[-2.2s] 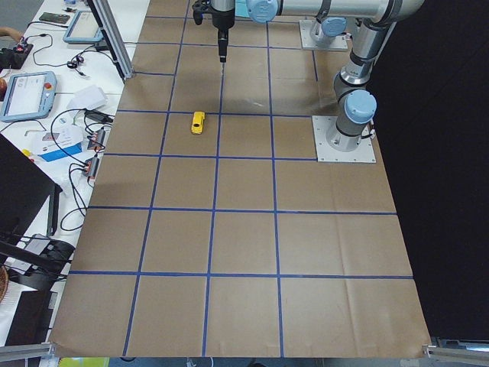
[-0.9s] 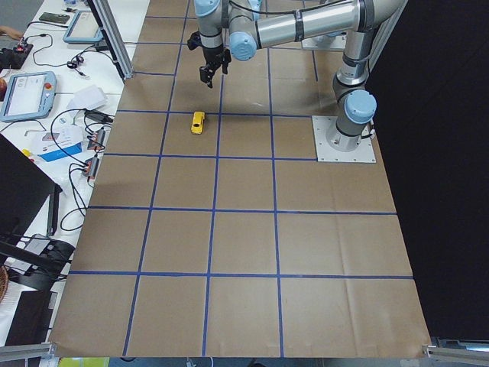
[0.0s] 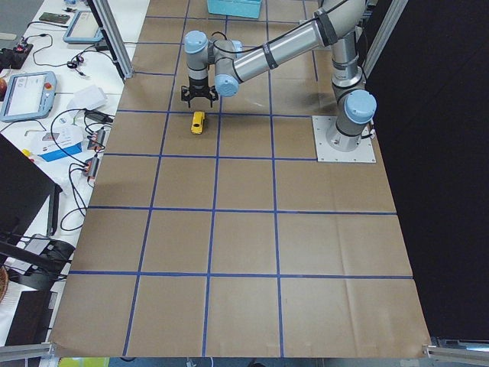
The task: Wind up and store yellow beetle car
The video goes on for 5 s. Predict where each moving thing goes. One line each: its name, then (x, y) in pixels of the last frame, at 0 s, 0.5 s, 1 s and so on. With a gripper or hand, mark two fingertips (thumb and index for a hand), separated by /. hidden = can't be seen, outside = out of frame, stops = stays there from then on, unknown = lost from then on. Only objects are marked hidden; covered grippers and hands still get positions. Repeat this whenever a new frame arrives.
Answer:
human hand: outside outside outside outside outside outside (24, 31)/(28, 25) (23, 32)/(28, 28) (23, 33)/(27, 30) (22, 34)/(26, 33) (21, 36)/(25, 35)
robot's left gripper: (191, 107)/(211, 106) (190, 112)/(209, 113) (189, 117)/(207, 117) (188, 119)/(206, 119) (189, 119)/(205, 119) (192, 119)/(202, 119) (188, 115)/(196, 116) (188, 115)/(196, 115) (189, 116)/(198, 116) (191, 117)/(199, 117) (190, 120)/(199, 120)

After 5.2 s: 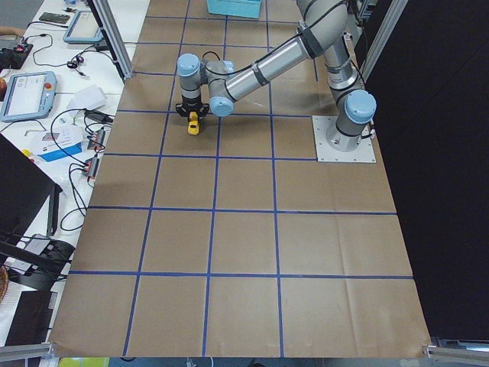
yellow beetle toy car: (193, 124) (193, 125) (193, 126) (193, 127) (193, 129) (193, 131) (193, 133) (193, 136) stops
robot's left gripper: (190, 121)/(199, 121) (190, 123)/(199, 122) (190, 124)/(199, 124) (190, 124)/(198, 124) (190, 124)/(198, 124) (190, 128)/(198, 128) (190, 130)/(198, 130) (190, 134)/(198, 133) stops

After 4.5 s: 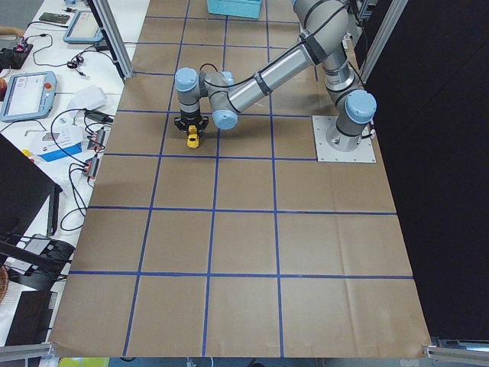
yellow beetle toy car: (193, 137) (193, 139) (193, 142) (193, 143) (193, 144) (192, 145) (192, 146) (192, 148) stops
robot's left gripper: (190, 135)/(198, 134) (190, 136)/(198, 135) (189, 140)/(198, 139) (189, 140)/(198, 140) (189, 142)/(198, 141) (189, 142)/(198, 142) (189, 144)/(198, 143) (189, 145)/(198, 145) stops

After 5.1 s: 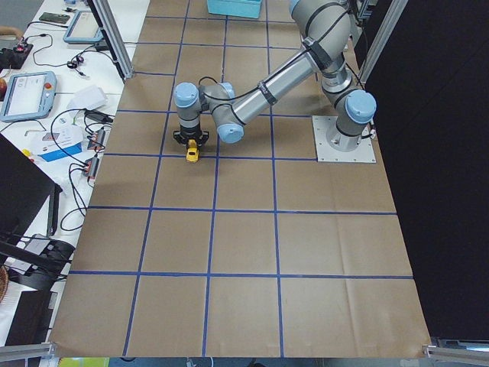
yellow beetle toy car: (192, 151) (194, 143) (198, 130) (202, 100) (207, 70) (211, 39) hidden hidden hidden hidden hidden
robot's left gripper: (189, 148)/(198, 148) (188, 147)/(202, 147) (191, 128)/(211, 123) (203, 93)/(220, 82) (215, 66)/(221, 51) (219, 59)/(218, 44) stops
robot's right gripper: outside outside outside outside outside outside outside outside outside outside (218, 2)/outside

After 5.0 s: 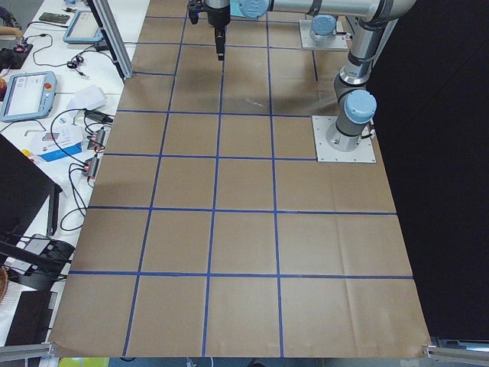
robot's right gripper: (219, 1)/outside (219, 13)/(205, 9) (218, 16)/(205, 12) (220, 17)/(207, 13) (222, 19)/(209, 16) (220, 20)/(211, 18) (216, 16)/(209, 13) outside outside outside outside

